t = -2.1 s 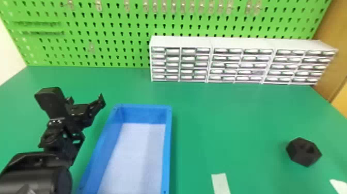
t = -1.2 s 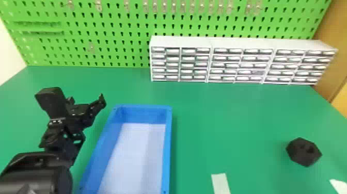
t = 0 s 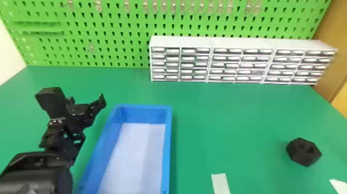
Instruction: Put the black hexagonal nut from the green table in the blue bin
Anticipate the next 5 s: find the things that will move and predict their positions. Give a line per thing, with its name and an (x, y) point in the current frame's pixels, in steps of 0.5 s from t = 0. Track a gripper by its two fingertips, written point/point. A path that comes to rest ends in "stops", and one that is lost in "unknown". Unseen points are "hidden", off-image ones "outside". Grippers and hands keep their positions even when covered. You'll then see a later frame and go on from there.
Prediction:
robot's right gripper: outside outside outside outside (329, 136)/outside (315, 137)/(336, 142) (310, 141)/(331, 147) (310, 145)/(331, 150) (308, 146)/(329, 151) (308, 145)/(329, 150) (307, 148)/(328, 153)

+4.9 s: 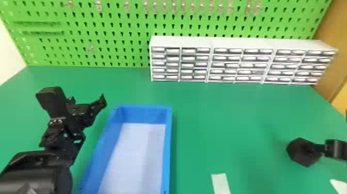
black hexagonal nut: (304, 152) (304, 152) (302, 154) (303, 154) (305, 152) (306, 150) (308, 133) (298, 103) (263, 90) (217, 90) (186, 95)
robot's right gripper: (308, 147)/(328, 153) (305, 149)/(325, 154) (303, 151)/(323, 156) (305, 152)/(320, 155) (307, 153)/(314, 154) (308, 152)/(315, 153) (317, 132)/(322, 133) (303, 98)/(308, 97) (275, 78)/(279, 77) (221, 82)/(225, 81) (180, 93)/(184, 91)

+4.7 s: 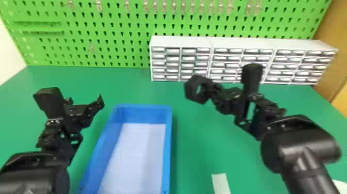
black hexagonal nut: (199, 89) (177, 98) (155, 107) (133, 117) (132, 120) (137, 121) (142, 123) stops
robot's right gripper: (202, 85)/(206, 84) (169, 98)/(173, 97) (150, 105)/(154, 103) (137, 111)/(141, 108) (134, 113)/(140, 110) (132, 118)/(150, 107) (133, 117)/(152, 106) (136, 116)/(154, 105) (174, 105)/(192, 99) (242, 104)/(263, 103) (287, 110)/(313, 112)

